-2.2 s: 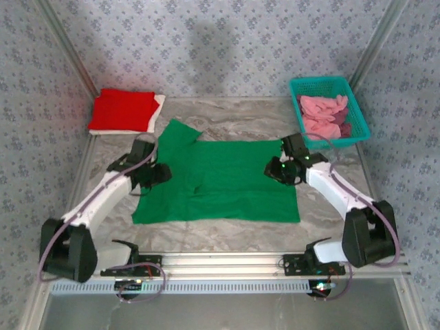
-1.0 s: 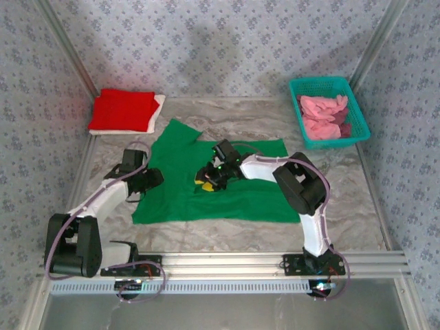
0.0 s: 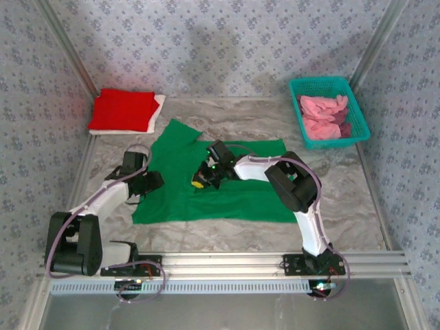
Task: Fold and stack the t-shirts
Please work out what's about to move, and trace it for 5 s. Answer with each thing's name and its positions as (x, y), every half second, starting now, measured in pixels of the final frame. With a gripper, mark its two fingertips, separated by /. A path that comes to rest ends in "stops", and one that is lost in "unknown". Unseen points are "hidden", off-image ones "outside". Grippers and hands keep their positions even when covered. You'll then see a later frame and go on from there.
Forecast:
robot's left gripper: (150, 186)/(159, 181) (149, 186)/(159, 181) (149, 187)/(159, 182) (149, 187)/(159, 182) (149, 188)/(159, 183) (149, 190)/(159, 185) (149, 185)/(159, 180) (157, 131)/(167, 127) (169, 111)/(180, 109) (169, 122)/(179, 121) (175, 121)/(175, 121)
robot's right gripper: (193, 183)/(194, 183) (194, 176)/(197, 178) (194, 182)/(201, 186) (193, 186)/(200, 190) (188, 181)/(193, 185) (192, 179)/(193, 179) (193, 165)/(199, 167) (241, 141)/(247, 143) (245, 137)/(251, 139) (249, 134)/(254, 136) (253, 134)/(258, 136)

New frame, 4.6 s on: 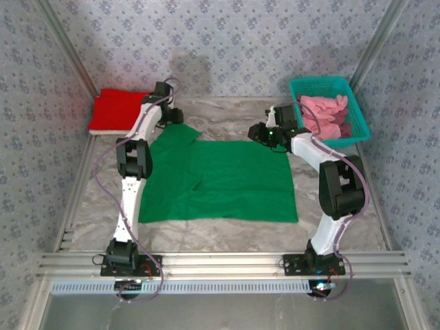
green t-shirt: (212, 178) (212, 178) (211, 176) (210, 174) (208, 171) (208, 171) (208, 168) (211, 162) (213, 160) (214, 166) (214, 170)
robot's left gripper: (169, 122)/(179, 121) (175, 121)/(175, 121) (167, 115)/(167, 115) (165, 112)/(165, 112) (160, 111)/(160, 111) (160, 111)/(160, 111) (162, 108)/(162, 108) (164, 95)/(164, 95) (160, 112)/(160, 112) (155, 135)/(155, 135) (149, 142)/(149, 142)
robot's right gripper: (249, 134)/(254, 136) (257, 133)/(262, 135) (268, 131)/(275, 134) (271, 135)/(280, 137) (274, 134)/(284, 136) (271, 134)/(277, 136) (274, 134)/(274, 134) (281, 118)/(281, 118) (283, 123)/(283, 123) (288, 130)/(289, 130) (291, 135)/(291, 135)

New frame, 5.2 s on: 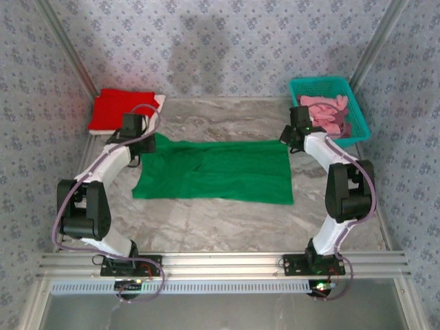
robot's left gripper: (147, 143)/(147, 143) (145, 155)/(145, 155) (144, 155)/(144, 155) (144, 152)/(156, 151) (173, 149)/(186, 151) (181, 152)/(181, 152) (174, 147)/(177, 147) (170, 151)/(183, 152) (177, 158)/(179, 158) (168, 171)/(175, 171) (164, 154)/(164, 154)
robot's right gripper: (290, 139)/(291, 139) (289, 159)/(289, 159) (291, 160)/(292, 160) (288, 153)/(293, 156) (277, 158)/(278, 158) (277, 158)/(277, 158) (277, 158)/(278, 158) (278, 158)/(278, 158) (278, 159)/(278, 159) (279, 160)/(280, 160) (278, 150)/(278, 150)

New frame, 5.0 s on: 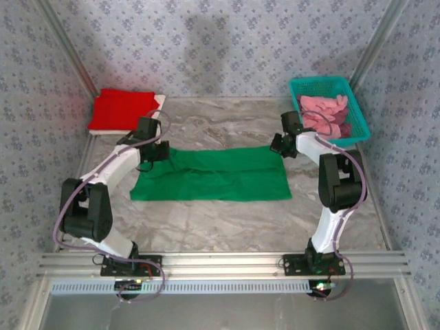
robot's left gripper: (164, 153)/(164, 153) (160, 151)/(165, 150) (172, 154)/(179, 153) (182, 150)/(190, 149) (182, 154)/(182, 154) (178, 154)/(178, 154) (169, 147)/(177, 146) (172, 158)/(177, 158) (172, 158)/(172, 158) (175, 170)/(176, 170) (172, 169)/(177, 169)

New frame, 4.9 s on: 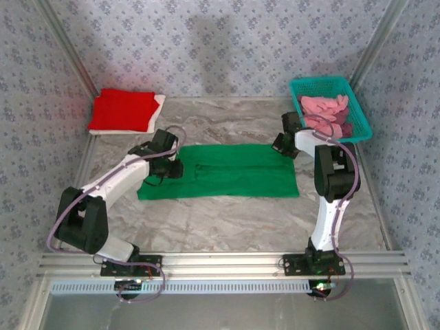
robot's left gripper: (173, 172)/(179, 172) (173, 149)/(175, 148) (165, 159)/(166, 159) (162, 158)/(162, 157) (183, 139)/(183, 139) (192, 118)/(192, 118) (171, 139)/(171, 139) (182, 135)/(182, 135) (207, 119)/(207, 119) (191, 133)/(191, 133) (204, 151)/(204, 151)
robot's right gripper: (281, 150)/(282, 150) (280, 150)/(280, 150) (272, 146)/(272, 146) (275, 155)/(276, 155) (283, 175)/(284, 175) (263, 193)/(264, 193) (240, 162)/(240, 162) (237, 163)/(237, 163) (239, 164)/(240, 164) (243, 156)/(243, 156) (241, 155)/(242, 155)

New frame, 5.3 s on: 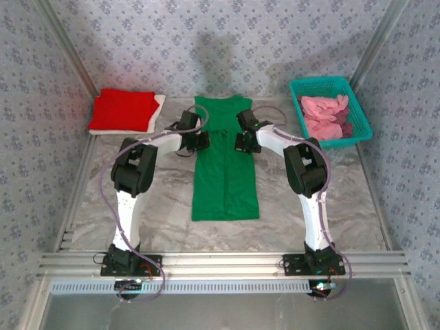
robot's left gripper: (207, 144)/(207, 144) (203, 136)/(204, 135) (174, 151)/(193, 150) (185, 205)/(197, 202) (189, 208)/(199, 205) (191, 210)/(201, 207) (192, 209)/(201, 206) (196, 208)/(203, 206) (200, 206)/(201, 206) stops
robot's right gripper: (244, 149)/(245, 149) (248, 143)/(249, 143) (253, 172)/(263, 175) (252, 202)/(260, 206) (253, 205)/(261, 209) (253, 204)/(260, 209) (252, 203)/(259, 207) (253, 203)/(260, 208) (252, 204)/(260, 209) (248, 202)/(255, 206) (249, 203)/(255, 207)

